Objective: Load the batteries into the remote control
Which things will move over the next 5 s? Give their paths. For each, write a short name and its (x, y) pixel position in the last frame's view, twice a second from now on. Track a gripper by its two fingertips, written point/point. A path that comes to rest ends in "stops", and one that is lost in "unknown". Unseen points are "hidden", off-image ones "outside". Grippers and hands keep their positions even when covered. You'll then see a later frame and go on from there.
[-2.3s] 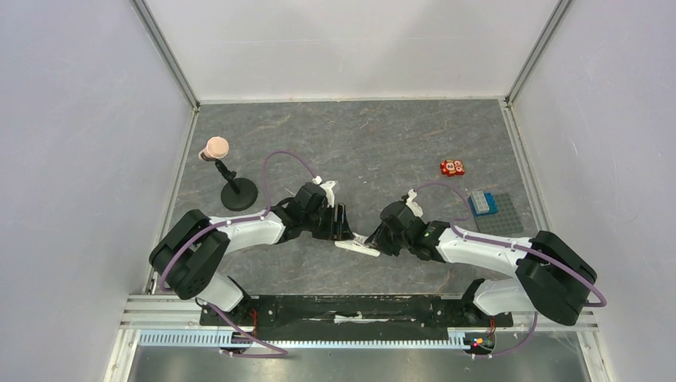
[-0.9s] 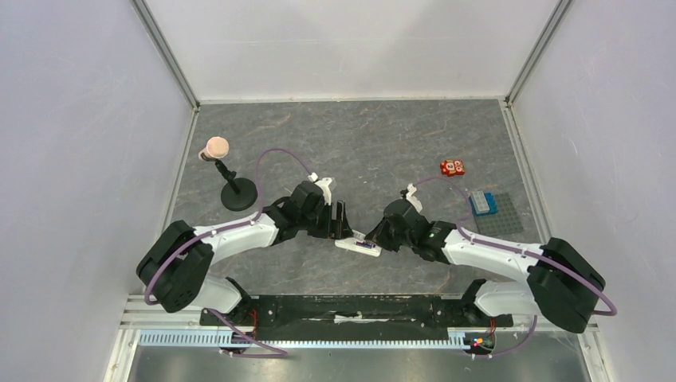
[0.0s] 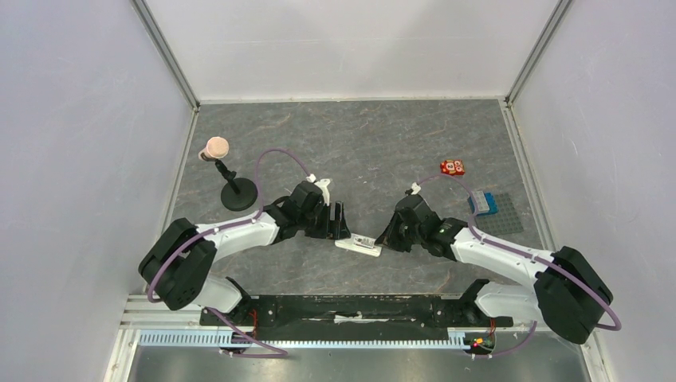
robot's right gripper: (376, 243)/(376, 243) (376, 249)/(376, 249) (374, 247)/(374, 247) (372, 238)/(375, 239) (368, 250)/(383, 256) (363, 248)/(375, 258) (367, 247)/(373, 256) (366, 248)/(370, 255) (368, 249)/(371, 255) (366, 246)/(370, 253) (366, 247)/(367, 249)

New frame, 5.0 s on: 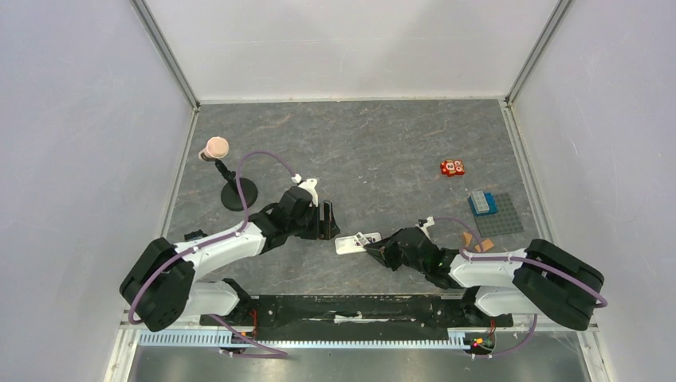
white battery cover: (364, 241) (363, 240) (363, 233) (368, 225) (365, 227) (365, 233) (365, 240) stops
robot's left gripper: (318, 229)/(338, 230) (318, 228)/(338, 230) (318, 227)/(337, 229) (318, 229)/(337, 230) (321, 235)/(340, 236) (321, 241)/(340, 241) (322, 243)/(340, 244) (321, 245)/(340, 245) (323, 245)/(341, 245) stops
robot's right gripper: (366, 247)/(367, 249) (366, 246)/(367, 247) (366, 238)/(366, 239) (374, 227)/(375, 228) (372, 231)/(373, 231) (375, 243)/(376, 243) stops

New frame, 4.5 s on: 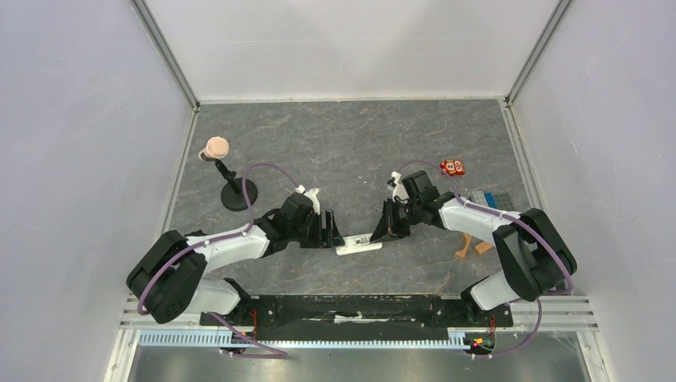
robot's left gripper: (325, 243)/(343, 242) (327, 241)/(344, 241) (327, 245)/(342, 243) (335, 249)/(346, 248) (337, 246)/(346, 244) (337, 246)/(346, 244) stops

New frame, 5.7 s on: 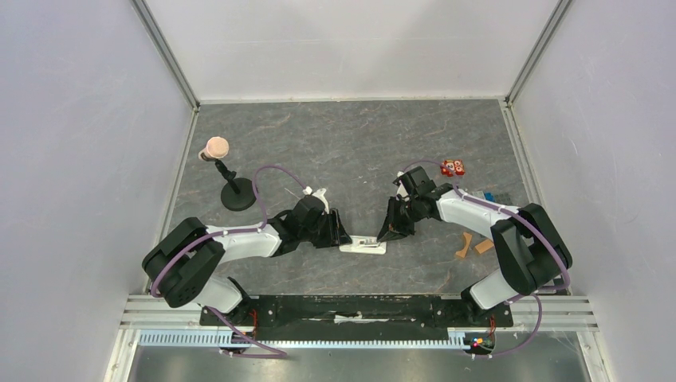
white remote control: (362, 245) (362, 245) (362, 246) (362, 246) (362, 246) (362, 246) (362, 246) (362, 246) (362, 246) (360, 243) (349, 226)
robot's left gripper: (340, 242)/(351, 240) (340, 242)/(351, 240) (341, 242)/(351, 240) (341, 241)/(351, 240) (341, 242)/(351, 240) (341, 242)/(351, 240) (341, 242)/(351, 240) (336, 233)/(349, 232) (309, 205)/(324, 203) (303, 205)/(320, 204) (311, 205)/(327, 204)
robot's right gripper: (378, 239)/(379, 240) (378, 243)/(379, 243) (379, 243)/(379, 244) (378, 245)/(378, 245) (377, 245)/(380, 245) (377, 244)/(381, 244) (376, 243)/(382, 242) (364, 239)/(385, 229) (362, 255)/(380, 232) (361, 252)/(369, 240) (345, 227)/(355, 220)

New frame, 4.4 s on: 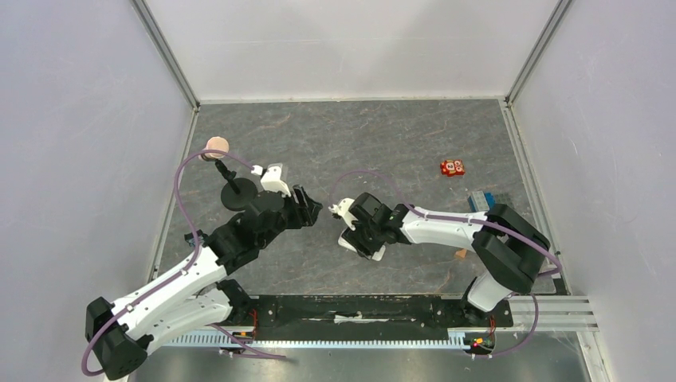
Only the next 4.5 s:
white remote control: (361, 245) (350, 228) (341, 220) (336, 224) (327, 225) (322, 210) (317, 200) stops
robot's left gripper: (303, 205)/(320, 204) (310, 204)/(326, 204) (323, 212)/(338, 209) (332, 211)/(337, 210) (323, 208)/(329, 207) (317, 189)/(323, 189) (315, 184)/(320, 185) (315, 190)/(327, 192) (321, 191)/(342, 191) (294, 197)/(318, 198)
robot's right gripper: (362, 252)/(370, 240) (347, 230)/(358, 224) (340, 226)/(348, 221) (330, 232)/(340, 227) (333, 224)/(353, 217) (375, 218)/(398, 219) (384, 219)/(407, 221) (390, 223)/(414, 224) (400, 222)/(425, 221) (446, 187)/(480, 191)

